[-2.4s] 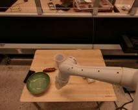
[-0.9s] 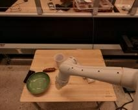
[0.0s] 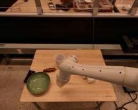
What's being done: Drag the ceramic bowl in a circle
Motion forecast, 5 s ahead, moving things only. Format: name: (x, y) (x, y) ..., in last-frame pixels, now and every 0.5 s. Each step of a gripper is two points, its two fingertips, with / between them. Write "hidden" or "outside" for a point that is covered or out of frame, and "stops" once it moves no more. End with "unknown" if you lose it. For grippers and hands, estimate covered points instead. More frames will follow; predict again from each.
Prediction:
green ceramic bowl: (38, 83) (38, 83) (38, 83) (38, 83) (38, 83) (38, 83) (38, 83) (38, 83) (43, 80) (53, 73) (60, 76)
reddish-brown oblong object: (49, 70) (49, 70) (49, 70) (49, 70) (49, 70) (49, 70) (49, 70) (49, 70) hidden (56, 58) (56, 58)
translucent plastic cup: (60, 60) (60, 60) (60, 60) (60, 60) (60, 60) hidden hidden hidden (60, 60) (64, 57) (67, 55)
robot's right gripper: (59, 86)/(57, 84) (61, 81)/(59, 80) (61, 78)/(60, 77) (61, 75)/(57, 73) (58, 74)/(53, 72) (58, 72)/(46, 71) (58, 72)/(45, 72) (55, 77)/(42, 78) (53, 77)/(47, 77) (63, 68)/(62, 68) (69, 78)/(68, 78)

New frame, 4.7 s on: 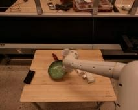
green ceramic bowl: (58, 70) (61, 80) (59, 87) (45, 91) (44, 82) (48, 75) (59, 72) (62, 81) (55, 86) (46, 89) (45, 78)
robot's right gripper: (67, 71)/(66, 71) (70, 82)/(69, 82) (70, 87)/(69, 87) (56, 88)/(55, 88) (52, 82)/(51, 82) (57, 73)/(56, 72) (69, 72)/(68, 72) (72, 82)/(72, 82) (69, 90)/(68, 90) (57, 87)/(56, 87) (55, 76)/(54, 76)

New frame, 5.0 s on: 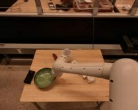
green ceramic bowl: (45, 78) (55, 72) (53, 82) (51, 92) (50, 92) (48, 80) (53, 71) (62, 73) (60, 83) (51, 88) (49, 77)
robot's right gripper: (55, 76)/(54, 76) (64, 73)/(64, 73) (75, 85)/(74, 85) (70, 93)/(69, 92) (57, 93)/(56, 93) (54, 80)/(53, 80) (62, 70)/(61, 70) (73, 74)/(72, 73) (72, 86)/(71, 86) (60, 88)/(59, 88) (53, 78)/(52, 78)

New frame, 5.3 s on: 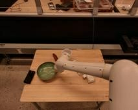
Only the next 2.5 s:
green ceramic bowl: (47, 71) (63, 72) (58, 91) (57, 82) (55, 74) (54, 69)
robot's right gripper: (57, 71)/(56, 71) (72, 74)/(71, 74) (69, 90)/(68, 90) (49, 92)/(48, 92) (51, 75)/(50, 75) (71, 68)/(70, 68)

